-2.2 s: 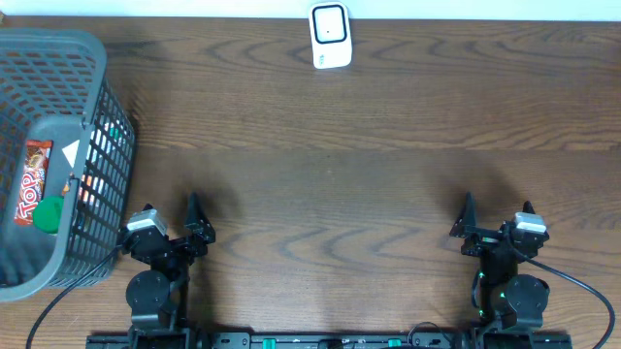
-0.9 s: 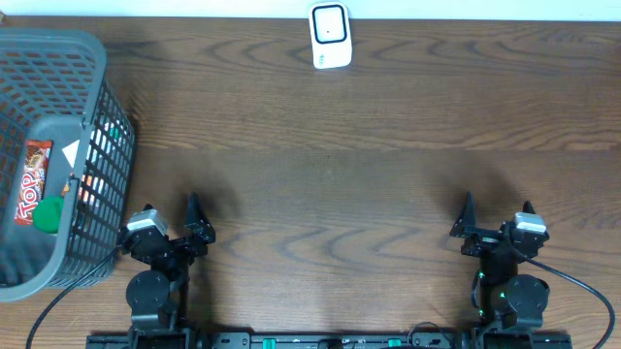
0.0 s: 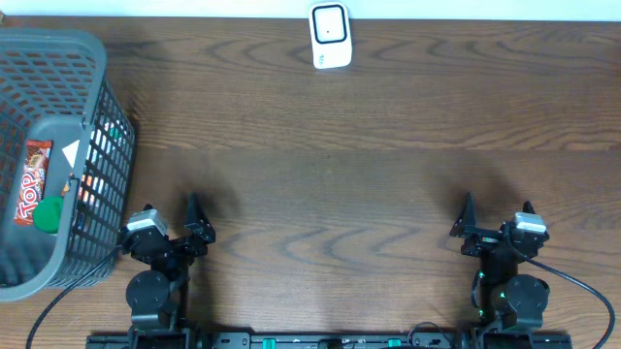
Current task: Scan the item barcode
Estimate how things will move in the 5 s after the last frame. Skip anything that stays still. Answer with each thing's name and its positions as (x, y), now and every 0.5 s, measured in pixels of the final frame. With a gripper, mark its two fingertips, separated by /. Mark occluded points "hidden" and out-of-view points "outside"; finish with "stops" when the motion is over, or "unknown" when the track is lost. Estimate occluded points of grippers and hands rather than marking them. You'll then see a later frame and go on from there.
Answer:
left gripper: (148, 204)/(193, 193) (148, 204)/(193, 193) (148, 204)/(193, 193) (148, 204)/(193, 193) (148, 204)/(193, 193) (148, 204)/(193, 193) (149, 203)/(194, 193) (157, 201)/(203, 193) (179, 185)/(227, 184) (162, 132)/(212, 143) (70, 105)/(111, 126)

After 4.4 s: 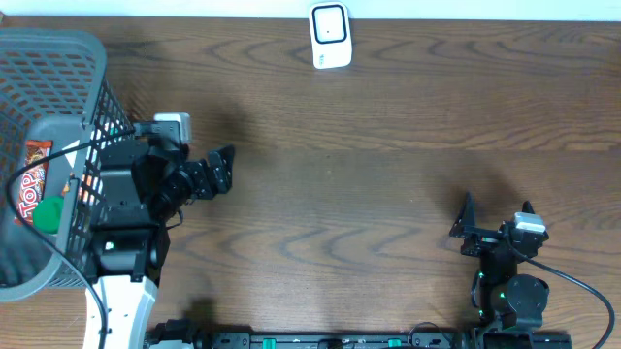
left gripper: (180, 138)/(232, 146) (88, 111)/(131, 130) (16, 98)/(51, 123) (21, 142)/(53, 158) (26, 185)/(56, 192) (30, 199)/(59, 205) (34, 206)/(63, 214) (38, 169)/(70, 180) (41, 121)/(78, 135) (123, 89)/(158, 107) (241, 114)/(265, 136)

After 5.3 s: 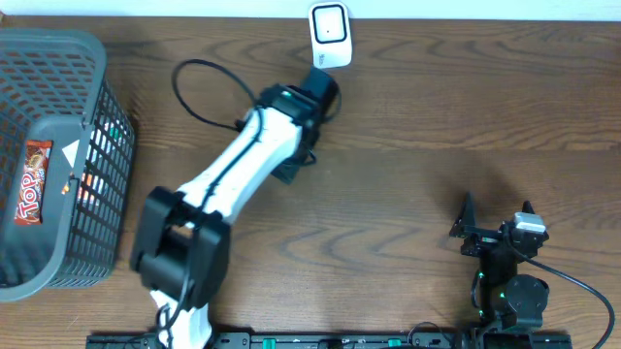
left gripper: (279, 143)/(297, 167) (320, 147)/(336, 176) (325, 142)/(335, 178) (214, 134)/(234, 162) (103, 127)/(134, 147) (19, 128)/(55, 139) (42, 158)/(62, 168) (60, 169)/(68, 198) (60, 167)/(66, 193) (60, 167)/(66, 192) (57, 155)/(63, 180)

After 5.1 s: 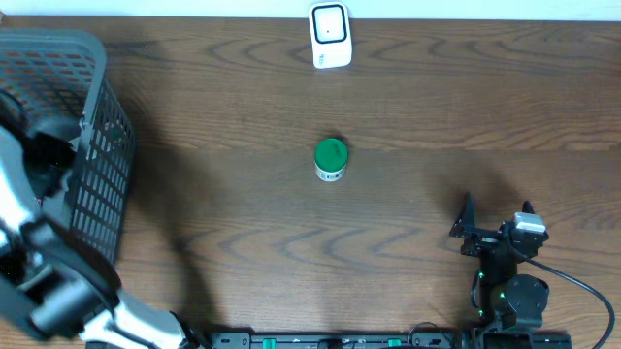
small orange box: hidden (173, 89) (297, 115) (390, 186) (394, 224) (385, 229) stops
left gripper: (56, 152)/(62, 177) (133, 99)/(156, 131) (291, 103)/(303, 137) (392, 173)/(385, 202) (391, 202)/(395, 232) (387, 174)/(379, 208) (120, 92)/(145, 122) (19, 91)/(45, 108) (24, 110)/(43, 129) (49, 119)/(64, 146) (66, 123)/(77, 155)

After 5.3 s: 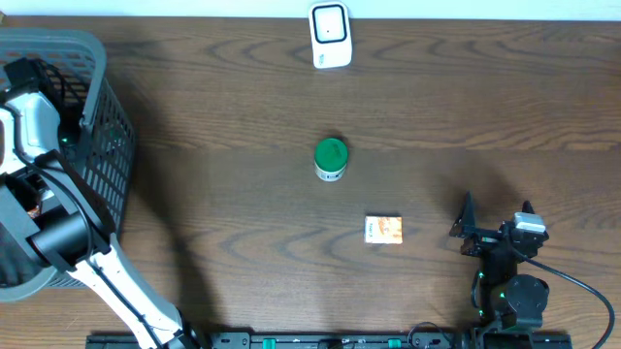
white and green box: (92, 143) (76, 167) (60, 174) (44, 157) (49, 140) (168, 136) (243, 162) (260, 183) stops
left gripper: (76, 126)/(85, 160) (60, 151)/(68, 182) (42, 160)/(50, 191) (22, 145)/(30, 177) (19, 126)/(27, 163) (155, 118)/(148, 155) (242, 143)/(230, 174) (267, 163)/(252, 191) (231, 68)/(208, 103) (12, 101)/(39, 114) (23, 140)/(54, 149)

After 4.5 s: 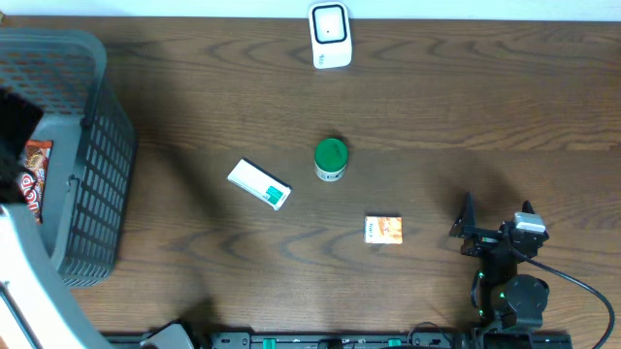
red candy bar: (33, 182) (33, 182) (33, 182) (35, 182) (46, 178) (19, 122) (157, 130) (238, 157) (294, 184) (350, 211) (348, 204)
left gripper: (12, 101)/(39, 114) (23, 140)/(54, 149) (26, 162)/(60, 166) (28, 171)/(54, 173) (38, 172)/(55, 173) (13, 129)/(30, 134) (159, 129)/(158, 140) (248, 151)/(242, 161) (311, 175)/(304, 184) (375, 200)/(367, 207) (365, 171)/(354, 183)

